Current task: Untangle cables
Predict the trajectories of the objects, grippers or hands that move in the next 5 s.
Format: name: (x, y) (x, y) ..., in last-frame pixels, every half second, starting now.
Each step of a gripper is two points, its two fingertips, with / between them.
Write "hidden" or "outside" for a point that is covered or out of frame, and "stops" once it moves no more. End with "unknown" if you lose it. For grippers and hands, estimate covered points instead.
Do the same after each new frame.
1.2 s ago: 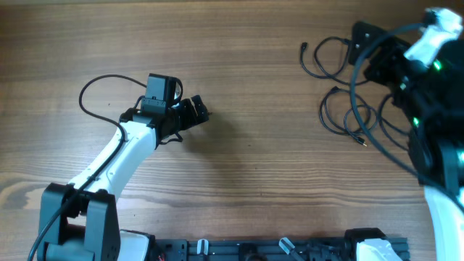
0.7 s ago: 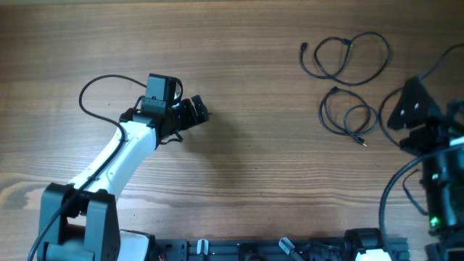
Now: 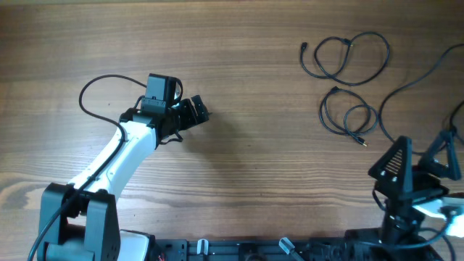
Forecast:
robot's left gripper: (177, 122)/(206, 110) (177, 122)/(206, 110) (177, 122)/(206, 110) (177, 122)/(206, 110) (177, 122)/(206, 110) (177, 122)/(206, 110) (178, 121)/(207, 110) (165, 122)/(199, 114) (171, 136)/(199, 135) (144, 138)/(177, 141) (136, 137)/(172, 140)
robot's right gripper: (405, 136)/(446, 131) (358, 124)/(389, 131) (341, 129)/(378, 132) (335, 132)/(374, 132) stops

